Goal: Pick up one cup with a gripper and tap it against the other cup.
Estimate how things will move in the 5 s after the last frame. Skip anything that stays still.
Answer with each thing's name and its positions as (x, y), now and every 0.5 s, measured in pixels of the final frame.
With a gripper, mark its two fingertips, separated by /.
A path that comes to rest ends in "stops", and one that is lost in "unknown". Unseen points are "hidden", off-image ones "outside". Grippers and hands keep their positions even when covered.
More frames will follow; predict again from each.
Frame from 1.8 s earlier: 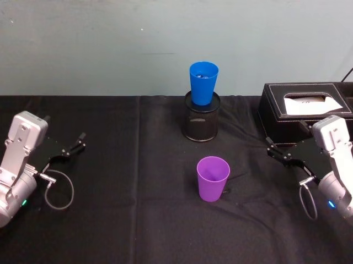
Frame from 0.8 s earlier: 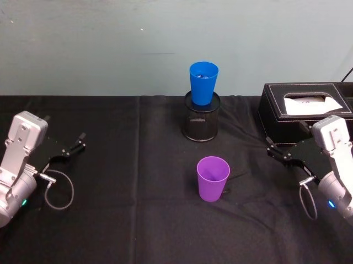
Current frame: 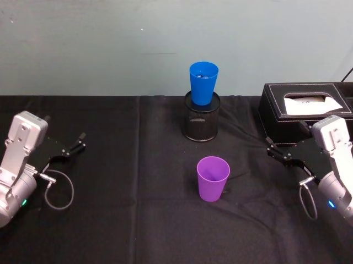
purple plastic cup: (212, 178) (212, 178) (212, 178) (212, 178) (212, 178) (212, 178) (212, 178) (212, 178) (213, 177) (213, 177) (215, 159)
robot's right gripper: (269, 140)/(300, 123) (269, 140)/(300, 123) (269, 140)/(300, 123) (269, 140)/(300, 123) (265, 153)/(295, 135) (235, 197)/(257, 170) (215, 194)/(236, 168) (200, 182)/(221, 158) (196, 180)/(218, 156) (198, 177)/(215, 158) (200, 160)/(216, 141)

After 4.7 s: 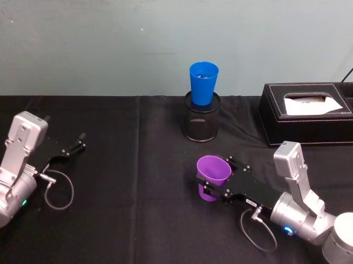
purple plastic cup: (213, 177) (216, 147) (217, 133) (217, 133) (217, 133) (217, 133) (217, 133) (217, 133) (217, 133) (219, 134) (211, 126)
robot's right gripper: (199, 177)/(215, 159) (200, 148)/(217, 128) (200, 132)/(218, 113) (201, 132)/(218, 113) (201, 132)/(218, 113) (200, 132)/(218, 113) (201, 132)/(218, 113) (201, 132)/(218, 113) (201, 132)/(218, 113) (203, 133)/(220, 114) (200, 122)/(217, 105)

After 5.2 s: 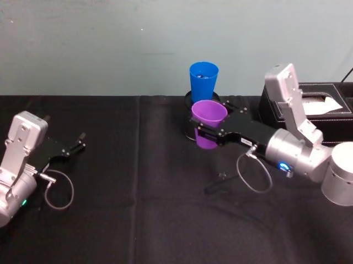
purple plastic cup: (208, 123) (204, 112) (202, 102) (204, 96) (205, 90) stops
robot's right gripper: (193, 120)/(211, 104) (187, 106)/(205, 92) (188, 99)/(206, 85) (189, 93)/(207, 80) (191, 84)/(209, 71) stops

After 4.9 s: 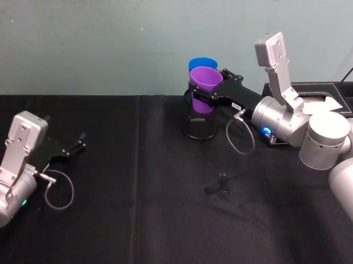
purple plastic cup: (205, 89) (205, 89) (205, 89) (204, 91) (206, 112) (208, 138) (210, 161) (210, 172) (209, 176) stops
robot's right gripper: (191, 84)/(209, 71) (191, 84)/(209, 71) (191, 84)/(209, 71) (190, 86)/(208, 73) (189, 106)/(207, 90) (192, 134)/(209, 116) (196, 163)/(213, 144) (196, 174)/(213, 156) (195, 176)/(212, 158) (193, 180)/(214, 156) (192, 177)/(215, 152)

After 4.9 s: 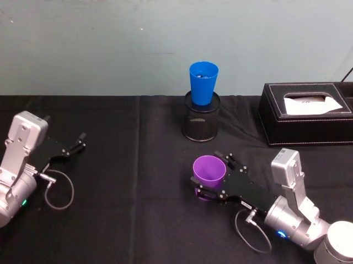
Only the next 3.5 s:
robot's right gripper: (192, 179)/(215, 155) (204, 155)/(230, 134) (236, 144)/(267, 133) (241, 147)/(272, 138) stops

